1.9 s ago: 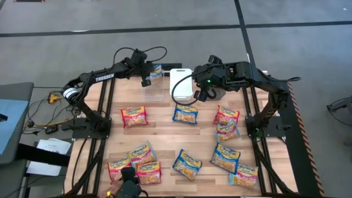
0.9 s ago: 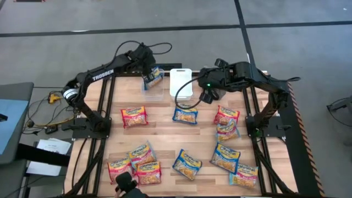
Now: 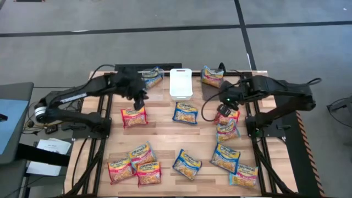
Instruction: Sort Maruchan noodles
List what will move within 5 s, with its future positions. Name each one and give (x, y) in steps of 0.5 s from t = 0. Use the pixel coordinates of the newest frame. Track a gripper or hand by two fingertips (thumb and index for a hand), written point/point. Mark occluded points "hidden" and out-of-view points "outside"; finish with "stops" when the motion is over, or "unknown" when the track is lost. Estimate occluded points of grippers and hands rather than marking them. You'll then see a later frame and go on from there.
red noodle packet: (227, 116) (227, 116) (227, 116) (227, 116) (227, 116) (227, 116) (227, 116) (227, 116) (227, 116) (225, 116) (218, 117)
robot's left gripper: (147, 94)/(148, 98) (146, 108)/(147, 113) (147, 112)/(147, 116) stops
robot's right gripper: (222, 102)/(225, 98) (220, 114)/(222, 110) (200, 124)/(201, 120) (192, 125)/(195, 118) (204, 115)/(207, 109) (217, 108)/(222, 102) (226, 116)/(230, 110) (226, 120)/(230, 115) (226, 120)/(227, 118) (225, 118)/(225, 118) (219, 119)/(219, 119)

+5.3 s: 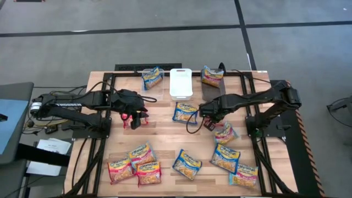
red noodle packet: (213, 118) (206, 116) (192, 114) (186, 108) (195, 125) (196, 127) (195, 127) (195, 127) (194, 127) (193, 126) (192, 125)
robot's left gripper: (148, 111)/(149, 115) (145, 99)/(148, 104) (155, 91)/(158, 93) (164, 91)/(166, 91) (168, 99)/(170, 99) (166, 97)/(166, 98) stops
robot's right gripper: (214, 117)/(215, 117) (208, 117)/(208, 117) (197, 113)/(197, 113) (191, 105)/(191, 105) (191, 105)/(191, 105) (195, 113)/(196, 107) (198, 124)/(200, 116) (198, 128)/(199, 119) (197, 131)/(197, 123) (196, 131)/(195, 125) (194, 130)/(194, 129)

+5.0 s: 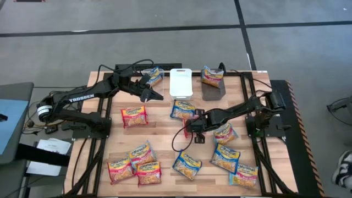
red noodle packet: (193, 125) (188, 122) (183, 98) (179, 74) (179, 75) (179, 76) (180, 76) (180, 77) stops
hand on the right: outside outside outside outside (195, 197)/(199, 193) (195, 196)/(199, 191) (195, 195)/(199, 188) (195, 194)/(199, 186) (195, 194)/(200, 185) outside outside
robot's left gripper: (163, 97)/(163, 98) (163, 97)/(163, 98) (163, 91)/(162, 93) (162, 87)/(161, 89) (161, 85)/(162, 87) (161, 84)/(162, 86) (161, 84)/(162, 85) (161, 84)/(162, 85) (161, 84)/(162, 86) (161, 84)/(161, 86) (156, 83)/(156, 85)
robot's right gripper: (195, 130)/(195, 129) (189, 121)/(189, 121) (185, 98)/(185, 98) (180, 74)/(180, 74) (179, 73)/(179, 73) (182, 74)/(182, 74) (180, 76)/(180, 76) (180, 76)/(181, 73) (180, 78)/(181, 73) (181, 79)/(182, 75) (187, 83)/(188, 78)

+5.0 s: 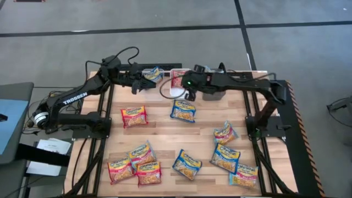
light blue and pink noodle packet: (142, 156) (142, 156) (142, 156) (142, 156) (142, 156) (142, 156) (142, 156) (142, 156) (144, 159) (149, 155) (154, 150)
red noodle packet: (149, 173) (149, 173) (149, 173) (149, 173) (149, 173) (149, 173) (149, 173) (149, 174) (151, 179) (156, 179) (157, 177)
robot's left gripper: (156, 83)/(156, 85) (150, 88)/(149, 90) (137, 106)/(138, 108) (129, 124)/(130, 127) (131, 135)/(133, 139) (133, 141)/(135, 144) (134, 146)/(137, 149) (135, 150)/(137, 154) (137, 153)/(139, 156) (142, 152)/(142, 152) (150, 141)/(150, 141)
robot's right gripper: (187, 83)/(188, 78) (194, 92)/(196, 87) (194, 101)/(196, 95) (194, 101)/(196, 96) (194, 101)/(196, 96) (194, 102)/(195, 97) (194, 103)/(195, 97) (194, 104)/(195, 98) (194, 104)/(195, 98) (194, 104)/(195, 98) (192, 115)/(193, 110)

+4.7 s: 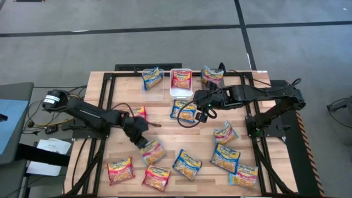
light blue and pink noodle packet: (153, 152) (155, 149) (156, 148) (156, 147) (156, 147) (157, 148) (157, 148) (158, 147) stops
robot's left gripper: (145, 147)/(145, 147) (150, 141)/(151, 141) (151, 140)/(151, 140) (152, 139)/(152, 139) (153, 139)/(153, 139) (153, 139)/(153, 139) (155, 138)/(155, 138) (156, 138)/(156, 138) stops
robot's right gripper: (193, 104)/(195, 98) (189, 123)/(189, 118) (178, 128)/(178, 122) (169, 124)/(170, 119) (165, 130)/(166, 126) (161, 138)/(162, 134) (165, 139)/(165, 133) (167, 142)/(168, 136) (166, 145)/(168, 139) (164, 145)/(165, 142) (165, 144)/(165, 144)

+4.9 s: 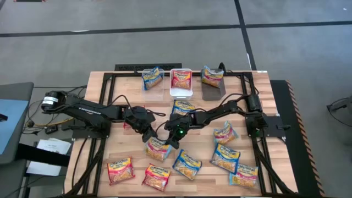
light blue and pink noodle packet: (158, 149) (166, 142) (175, 128) (186, 113) (195, 101) (202, 91) (210, 80) (210, 82) stops
robot's left gripper: (158, 136)/(158, 136) (160, 131)/(160, 131) (164, 126)/(164, 126) (165, 122)/(165, 122) (166, 118)/(166, 118) (166, 115)/(166, 115) (166, 115)/(166, 115) (166, 116)/(166, 116) (166, 116)/(166, 116) (165, 115)/(165, 115) (159, 110)/(159, 110)
robot's right gripper: (165, 145)/(165, 145) (172, 137)/(172, 137) (180, 127)/(180, 127) (193, 113)/(193, 112) (208, 88)/(208, 88) (217, 75)/(217, 75) (215, 78)/(215, 78) (217, 78)/(217, 77) (218, 78)/(219, 74) (218, 79)/(220, 74) (219, 84)/(221, 79)

